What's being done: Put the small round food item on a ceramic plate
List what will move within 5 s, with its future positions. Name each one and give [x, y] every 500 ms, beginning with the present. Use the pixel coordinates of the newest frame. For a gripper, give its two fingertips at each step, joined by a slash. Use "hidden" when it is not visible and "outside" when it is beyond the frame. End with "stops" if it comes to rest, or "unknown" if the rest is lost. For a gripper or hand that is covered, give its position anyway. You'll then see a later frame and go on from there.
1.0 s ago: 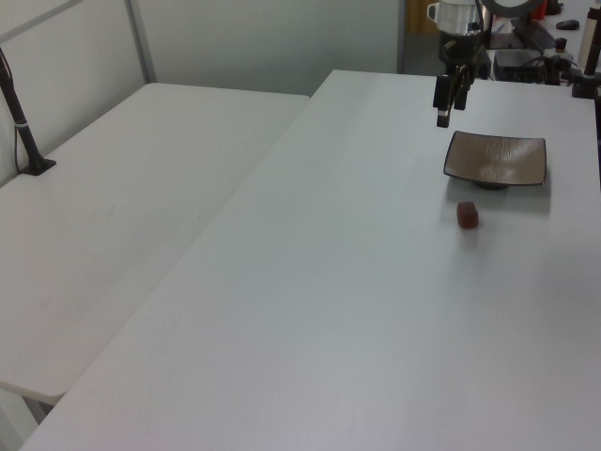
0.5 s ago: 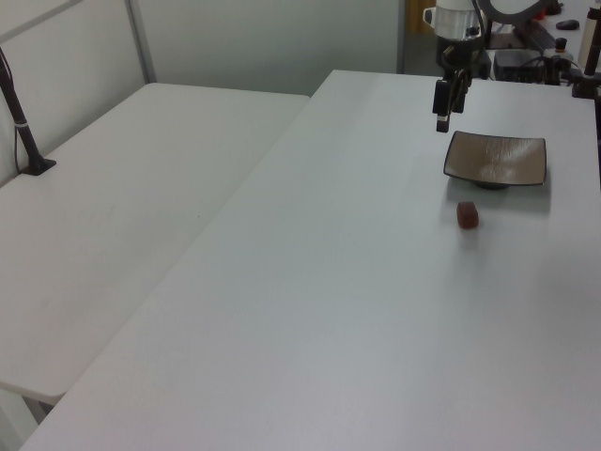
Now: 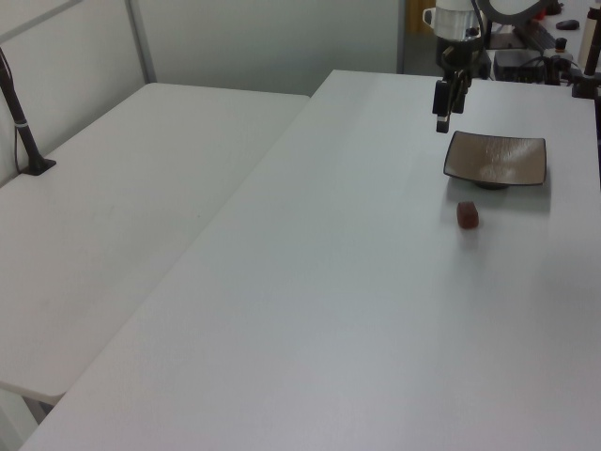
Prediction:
small round reddish-brown food item: [468, 215] [468, 215] [468, 215] [468, 215] [468, 215] [468, 215] [468, 215] [466, 215] [460, 214] [481, 190] [492, 167]
gripper: [457, 115]/[443, 133] [457, 115]/[443, 133] [456, 118]/[442, 137] [452, 131]/[432, 149] [461, 156]/[425, 166] [479, 176]/[437, 181] [490, 194]/[448, 201] [480, 223]/[445, 227] [463, 225]/[455, 226] [479, 201]/[472, 205] [493, 169]/[489, 175]

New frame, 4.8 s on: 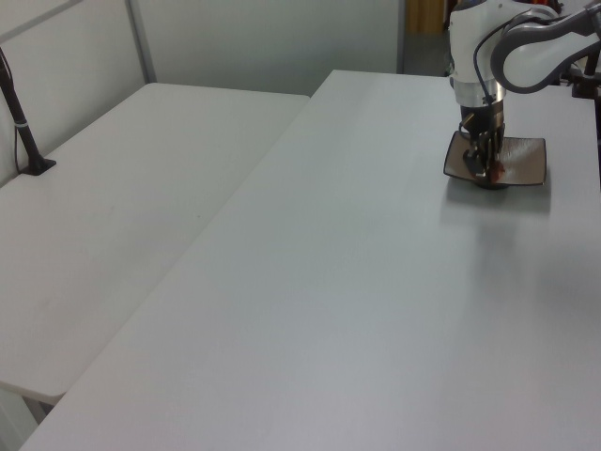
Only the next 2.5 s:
small round reddish-brown food item: [491, 170] [495, 161] [500, 157] stops
gripper: [490, 178]/[486, 184] [497, 147]/[492, 156] [500, 133]/[488, 156] [478, 125]/[463, 143] [457, 121]/[444, 137] [449, 137]/[439, 158]

